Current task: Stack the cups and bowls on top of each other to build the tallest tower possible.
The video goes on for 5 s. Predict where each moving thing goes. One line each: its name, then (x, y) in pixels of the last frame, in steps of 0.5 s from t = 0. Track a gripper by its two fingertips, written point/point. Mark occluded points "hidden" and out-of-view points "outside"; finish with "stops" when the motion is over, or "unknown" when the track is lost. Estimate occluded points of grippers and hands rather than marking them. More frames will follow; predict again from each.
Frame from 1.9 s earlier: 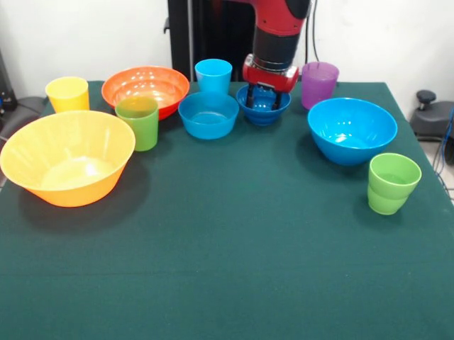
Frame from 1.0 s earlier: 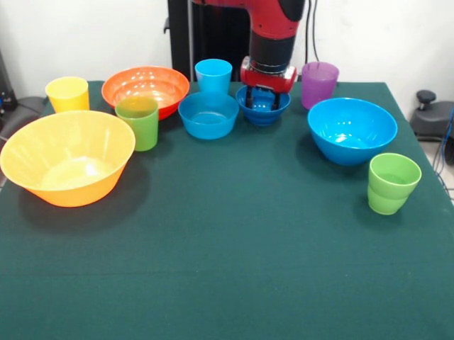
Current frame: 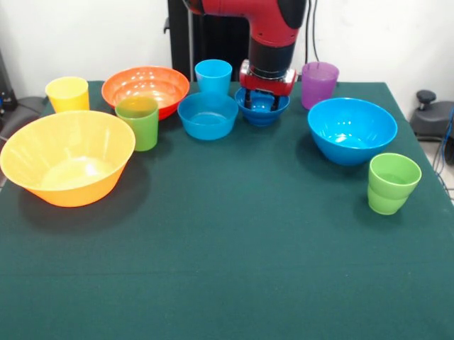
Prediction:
small dark blue bowl: (262, 105) (262, 106) (261, 106) (261, 106) (260, 109) (260, 115) (258, 125) (258, 127) (258, 127) (255, 136) (254, 140)
translucent light blue bowl: (208, 115) (207, 116) (207, 116) (206, 116) (205, 118) (202, 120) (199, 123) stops
gripper: (272, 119)/(253, 115) (272, 119)/(253, 115) (272, 119)/(252, 115) (271, 119)/(252, 116) (271, 122)/(252, 119) (270, 130)/(250, 126) (268, 137)/(247, 133) (267, 138)/(246, 134) (267, 140)/(246, 136) (268, 160)/(246, 156) (266, 168)/(244, 165)

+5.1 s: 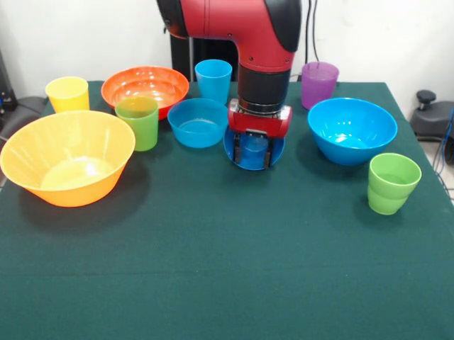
gripper: (266, 168)/(244, 164) (263, 163)/(240, 159) (262, 163)/(238, 158) (269, 157)/(246, 153) (285, 135)/(260, 130) (298, 113)/(273, 110) (292, 96)/(269, 92) (289, 87)/(267, 83) (286, 93)/(264, 89) (284, 99)/(263, 95) (279, 104)/(259, 100)

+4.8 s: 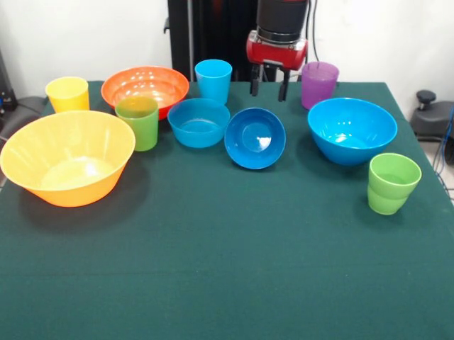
gripper: (280, 101)/(260, 97) (279, 108)/(259, 104) (281, 114)/(262, 110) (280, 115)/(261, 111) (278, 115)/(260, 112) stops

